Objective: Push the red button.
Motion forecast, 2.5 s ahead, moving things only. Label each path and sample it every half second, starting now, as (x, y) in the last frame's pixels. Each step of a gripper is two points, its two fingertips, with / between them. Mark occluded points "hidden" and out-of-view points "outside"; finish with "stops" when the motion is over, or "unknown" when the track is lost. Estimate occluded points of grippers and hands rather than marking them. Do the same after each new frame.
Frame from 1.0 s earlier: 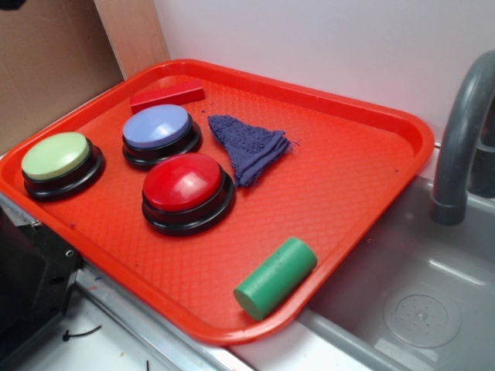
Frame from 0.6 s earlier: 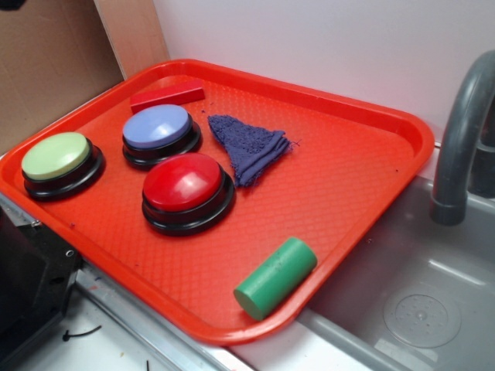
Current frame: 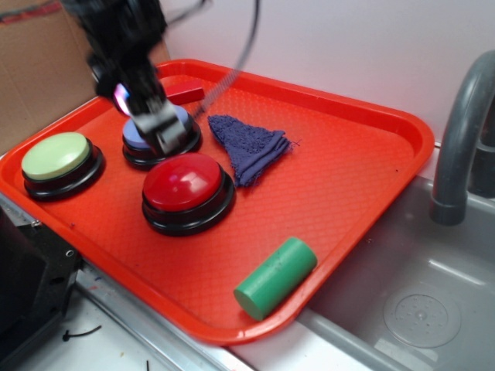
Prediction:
robot's right gripper: (137, 110)/(169, 139) (188, 163)/(218, 195) (154, 141)/(187, 168) (131, 112)/(168, 131) (102, 76)/(148, 96) (92, 56)/(139, 74)

